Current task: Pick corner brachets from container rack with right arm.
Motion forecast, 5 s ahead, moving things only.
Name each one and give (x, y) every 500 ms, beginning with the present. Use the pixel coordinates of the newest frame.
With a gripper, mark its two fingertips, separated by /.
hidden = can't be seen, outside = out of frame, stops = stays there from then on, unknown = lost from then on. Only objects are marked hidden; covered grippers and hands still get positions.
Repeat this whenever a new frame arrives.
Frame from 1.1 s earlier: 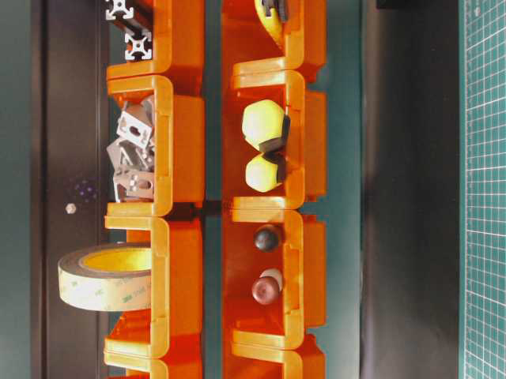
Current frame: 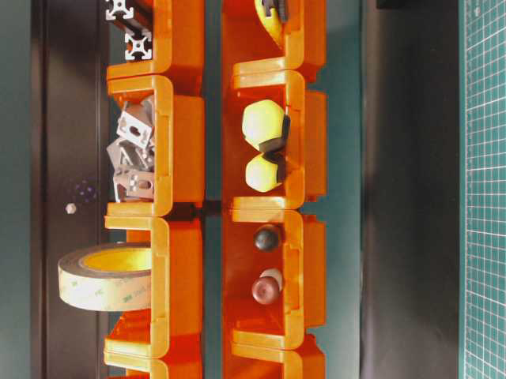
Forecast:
silver corner bracket: (134, 153) (134, 153) (134, 153) (134, 153) (134, 153) (134, 152) (130, 149) (126, 146) (123, 143) hidden hidden
black robot gripper: outside outside (10, 87)/(13, 81) (51, 135)/(64, 121) (108, 154)/(112, 136) (139, 160)/(137, 147) (137, 157)/(134, 145) (134, 154)/(131, 144) (132, 152)/(129, 143) outside outside

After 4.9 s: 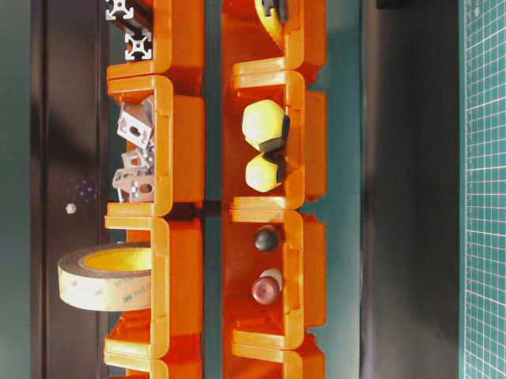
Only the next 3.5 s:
silver corner bracket: hidden hidden (138, 24) (321, 166) (359, 191) (398, 189) hidden hidden
silver corner bracket: hidden hidden (87, 49) (283, 204) (325, 224) (357, 227) hidden hidden
black robot gripper: outside outside (138, 24)/(126, 28) (331, 192)/(315, 198) (371, 207)/(353, 215) (385, 212)/(367, 215) (367, 189)/(350, 203) (310, 162)/(294, 172)

